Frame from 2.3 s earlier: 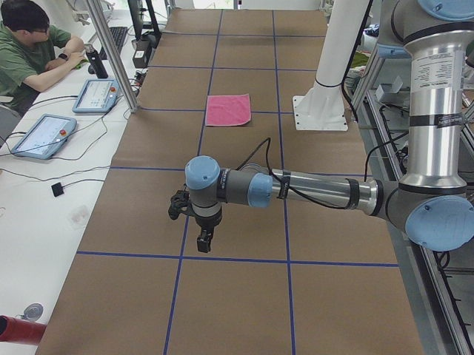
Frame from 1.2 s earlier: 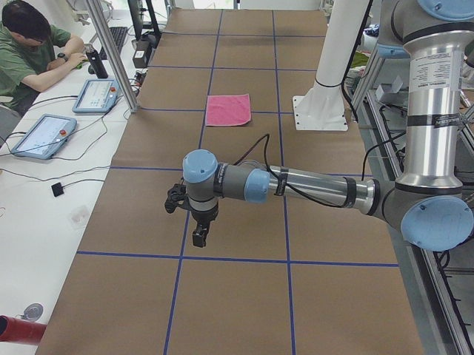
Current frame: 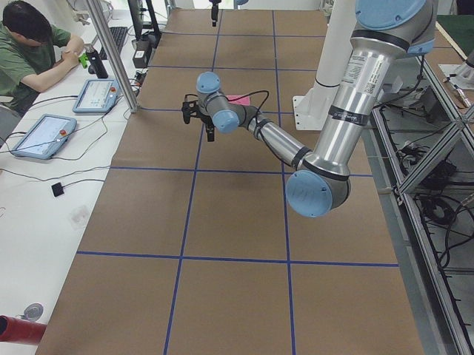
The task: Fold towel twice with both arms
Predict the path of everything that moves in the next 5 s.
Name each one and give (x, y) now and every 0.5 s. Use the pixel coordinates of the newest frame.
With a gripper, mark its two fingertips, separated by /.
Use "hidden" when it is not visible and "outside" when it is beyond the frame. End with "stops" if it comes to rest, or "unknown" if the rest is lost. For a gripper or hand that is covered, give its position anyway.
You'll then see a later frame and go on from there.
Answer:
robot's left gripper: (209, 141)/(208, 123) (231, 127)/(225, 111) (243, 121)/(237, 106) (246, 122)/(240, 108) (246, 123)/(241, 111) (248, 123)/(245, 113) (250, 123)/(247, 115) (250, 122)/(248, 116) stops
robot's right gripper: (215, 26)/(216, 21) (218, 45)/(222, 42) (228, 65)/(233, 62) (236, 73)/(240, 70) (241, 77)/(244, 74) (243, 81)/(246, 77) (245, 82)/(248, 79) (248, 85)/(250, 82) (249, 88)/(251, 84) (248, 91)/(250, 88) (247, 93)/(250, 90)

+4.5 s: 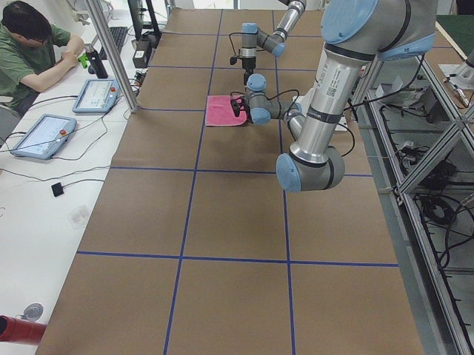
robot's left gripper: (249, 119)/(249, 119) (249, 119)/(249, 118) (249, 119)/(249, 118) (249, 119)/(248, 119) (249, 119)/(249, 119) (249, 119)/(249, 119) (249, 119)/(248, 119) (249, 119)/(248, 119) (248, 119)/(248, 119) (245, 116)/(245, 116) (233, 109)/(233, 109)
robot's right gripper: (247, 91)/(250, 88) (247, 93)/(250, 90) (249, 95)/(251, 93) (250, 95)/(251, 93) (249, 95)/(251, 93) (249, 95)/(251, 93) (249, 96)/(251, 94) (249, 95)/(250, 94) (250, 94)/(250, 94) (247, 92)/(247, 92) (239, 87)/(239, 87)

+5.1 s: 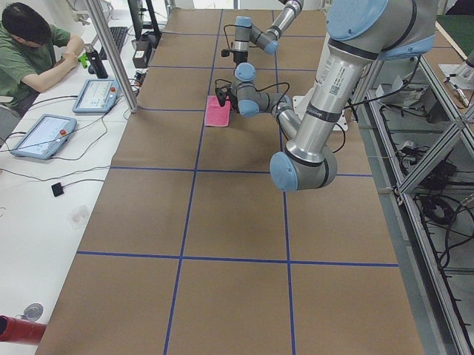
robot's left gripper: (232, 108)/(232, 108) (227, 110)/(227, 110) (221, 112)/(221, 112) (218, 113)/(218, 113) (217, 115)/(217, 115) (217, 116)/(216, 116) (215, 117)/(214, 113) (215, 121)/(209, 106) (215, 119)/(208, 104) (221, 119)/(212, 105) (224, 116)/(215, 102)
robot's right gripper: (238, 86)/(238, 86) (230, 83)/(230, 83) (219, 83)/(219, 83) (215, 85)/(215, 85) (215, 87)/(215, 87) (214, 88)/(214, 88) (213, 89)/(214, 88) (207, 84)/(214, 83) (206, 81)/(213, 80) (207, 79)/(214, 78) (215, 86)/(221, 84)

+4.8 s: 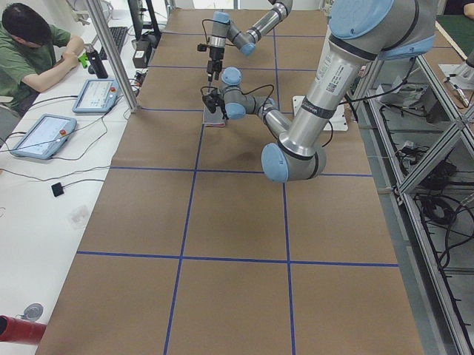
pink and grey towel: (215, 110) (215, 110) (215, 110) (215, 110) (215, 110) (215, 110) (215, 110) (215, 110) (216, 110) (220, 107) (224, 105)
robot's right gripper: (211, 81)/(217, 80) (222, 91)/(227, 88) (224, 93)/(229, 90) (222, 93)/(228, 90) (220, 93)/(226, 91) (220, 94)/(225, 92) (219, 95)/(223, 93) (220, 94)/(220, 94) (219, 88)/(219, 88) (222, 81)/(222, 81) (232, 82)/(232, 82)

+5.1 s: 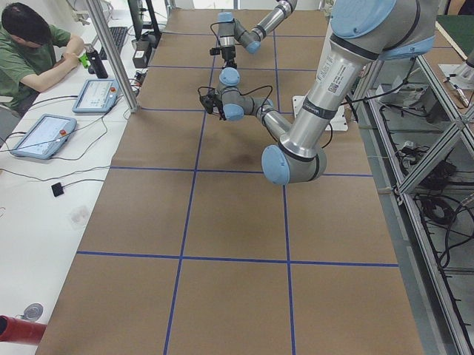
pink and grey towel: (224, 105) (236, 106) (241, 108) (246, 110) stops
robot's left gripper: (220, 118)/(211, 104) (218, 120)/(209, 106) (217, 120)/(208, 106) (217, 121)/(208, 107) (217, 121)/(208, 107) (220, 118)/(211, 103) (236, 114)/(226, 100) (261, 118)/(251, 104) (271, 120)/(262, 107) (271, 121)/(263, 109) (270, 121)/(263, 111)
robot's right gripper: (234, 83)/(235, 83) (247, 88)/(247, 88) (255, 96)/(255, 96) (261, 103)/(261, 103) (257, 104)/(262, 103) (238, 87)/(246, 86) (221, 74)/(229, 74) (211, 67)/(218, 67) stops

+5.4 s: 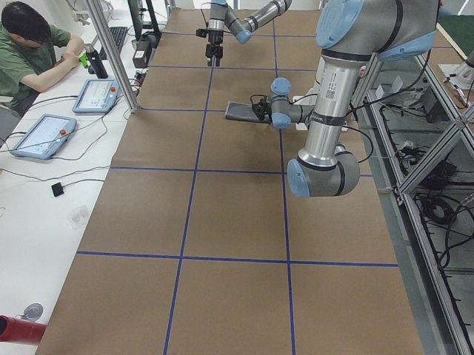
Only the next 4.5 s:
pink and grey towel: (248, 112) (248, 112) (248, 112) (248, 112) (247, 111) (243, 110) (240, 110) (236, 109) stops
robot's left gripper: (270, 122)/(264, 112) (269, 120)/(265, 114) (268, 119)/(266, 115) (268, 115)/(267, 115) (266, 110)/(266, 109) (255, 105)/(255, 104) (243, 99)/(243, 98) (235, 96)/(235, 96) (228, 101)/(228, 100) (224, 106)/(223, 105)

